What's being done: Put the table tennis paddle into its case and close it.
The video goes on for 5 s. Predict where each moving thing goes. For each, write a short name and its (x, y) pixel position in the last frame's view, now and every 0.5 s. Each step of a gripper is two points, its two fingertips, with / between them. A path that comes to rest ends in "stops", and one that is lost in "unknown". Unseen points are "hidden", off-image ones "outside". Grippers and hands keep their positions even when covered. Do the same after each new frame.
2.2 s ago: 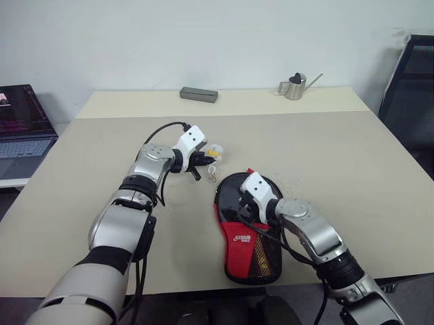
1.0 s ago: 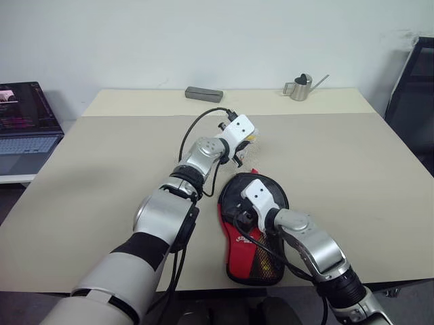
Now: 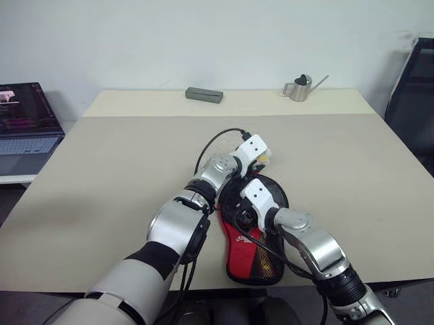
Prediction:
white plush zipper charm: (262, 156) (260, 156) (258, 155) (255, 155) (258, 154) (258, 154) (258, 154) (258, 154) (258, 154) (254, 155) (253, 154)
left gripper: (260, 158)/(264, 165) (241, 159)/(247, 173) (221, 161)/(230, 181) (208, 165)/(219, 190) (229, 181)/(239, 207) (247, 189)/(260, 210) (251, 191)/(263, 215) stops
right gripper: (242, 201)/(229, 218) (248, 198)/(234, 215) (254, 194)/(239, 212) (262, 186)/(245, 207) (290, 162)/(277, 187) (292, 160)/(279, 183) (281, 150)/(266, 167) (265, 142)/(248, 150) (260, 145)/(245, 150) (250, 144)/(240, 161) (249, 148)/(245, 161)

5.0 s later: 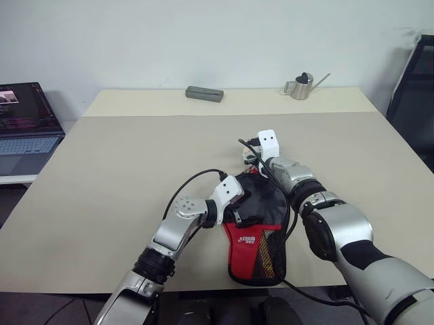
red and black paddle case: (256, 227) (258, 227) (259, 228) (262, 228) (265, 230) (268, 231) (273, 234) stops
white plush zipper charm: (253, 154) (271, 153) (291, 159) (305, 179) (311, 205) (317, 229) (319, 248) (315, 288) (304, 297) (299, 277) (280, 247)
left gripper: (250, 193)/(264, 219) (252, 194)/(266, 220) (254, 194)/(267, 220) (257, 195)/(270, 220) (262, 195)/(274, 220) (266, 196)/(278, 221) (272, 197)/(283, 223) (273, 197)/(285, 223) (276, 197)/(288, 223) (277, 197)/(290, 223) (279, 197)/(292, 224)
right gripper: (249, 148)/(245, 161) (267, 148)/(264, 160) (288, 155)/(285, 167) (305, 176)/(302, 186) (312, 203)/(310, 212) (319, 228)/(318, 238) (322, 248)/(322, 258) (319, 284)/(320, 296) (310, 292)/(311, 304) (300, 264)/(304, 290) (300, 236)/(305, 263)

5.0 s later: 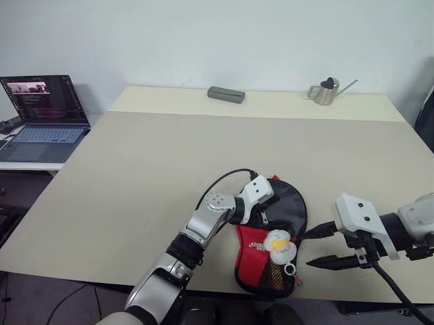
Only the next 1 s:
red and black paddle case: (271, 237) (267, 236) (262, 235)
left gripper: (279, 197)/(292, 224) (271, 194)/(283, 221) (223, 173)/(233, 201)
right gripper: (300, 236)/(305, 263) (303, 203)/(301, 237) (305, 165)/(300, 194)

